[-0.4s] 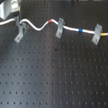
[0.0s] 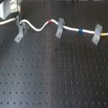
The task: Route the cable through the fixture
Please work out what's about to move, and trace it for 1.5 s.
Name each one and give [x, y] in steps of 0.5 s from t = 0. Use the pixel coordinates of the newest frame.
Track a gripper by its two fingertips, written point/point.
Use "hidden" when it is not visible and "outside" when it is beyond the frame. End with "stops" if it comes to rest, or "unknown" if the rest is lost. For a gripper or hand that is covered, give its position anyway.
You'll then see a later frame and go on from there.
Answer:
robot gripper: [19, 26]/[21, 24] [17, 21]/[19, 19] [17, 20]/[19, 18] [18, 22]/[20, 20]

